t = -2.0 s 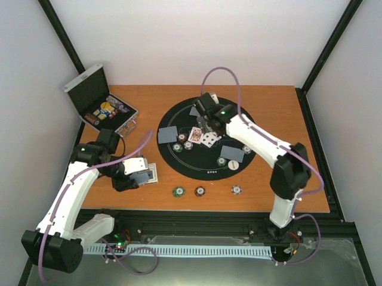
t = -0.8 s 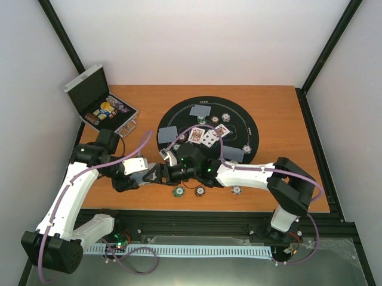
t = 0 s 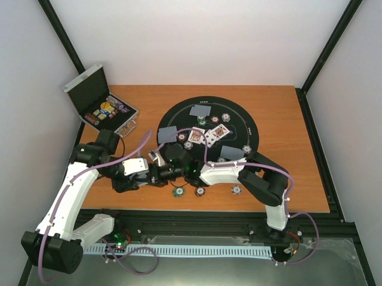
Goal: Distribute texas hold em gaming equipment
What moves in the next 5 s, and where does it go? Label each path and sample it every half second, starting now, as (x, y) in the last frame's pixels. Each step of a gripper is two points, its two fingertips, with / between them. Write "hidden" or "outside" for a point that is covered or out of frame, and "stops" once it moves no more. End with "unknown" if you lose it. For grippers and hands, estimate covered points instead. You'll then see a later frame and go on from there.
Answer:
blue-backed playing card: (139, 178) (140, 178) (141, 178) (142, 176) (145, 173) (155, 165) (175, 149) (198, 134) (217, 128) (226, 131) (227, 133)
robot's right gripper: (133, 179)/(141, 182) (137, 177)/(143, 180) (141, 176)/(147, 178) (145, 175)/(148, 176) (149, 175)/(149, 175) (153, 170)/(154, 170) (169, 157)/(169, 157) (211, 127)/(212, 127) (227, 128)/(227, 128) (231, 130)/(231, 131) (233, 131)/(239, 135)

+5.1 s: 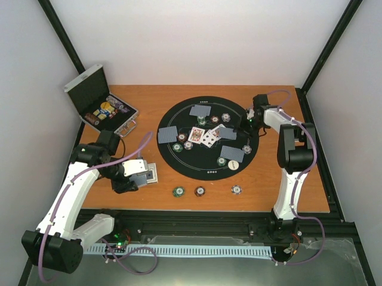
blue-backed playing card: (138, 179) (139, 177) (139, 176) (140, 175) (140, 175) (140, 175) (141, 175) (142, 175) (149, 171) (181, 149) (218, 131)
robot's right gripper: (233, 131)/(240, 135) (198, 135)/(212, 138) (158, 172)/(168, 175) (142, 175)/(150, 178) (137, 176)/(145, 180) (138, 175)/(144, 179) (141, 174)/(146, 177) (146, 172)/(149, 173) (152, 169)/(152, 170) (178, 153)/(179, 153) (234, 122)/(234, 122)

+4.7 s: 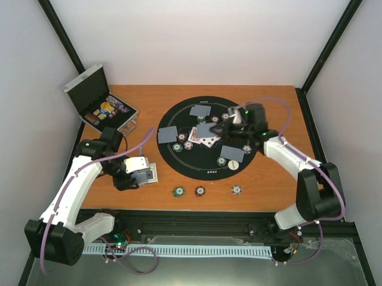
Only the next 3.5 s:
deck of blue-backed cards: (138, 176) (127, 172) (124, 174) (126, 175) stops
blue-backed playing card: (207, 130) (229, 131) (232, 134) stops
robot's left gripper: (135, 174)/(138, 187) (124, 169)/(129, 180) (120, 172)/(126, 182) (121, 172)/(126, 182) (121, 168)/(129, 184) (116, 135)/(133, 147) (122, 139)/(141, 143) (118, 133)/(138, 135)
robot's right gripper: (210, 130)/(210, 130) (235, 128)/(235, 128) (237, 132)/(241, 134) (239, 127)/(248, 133) (242, 121)/(259, 130) (264, 122)/(285, 132) (277, 144)/(298, 155) (274, 136)/(295, 145)

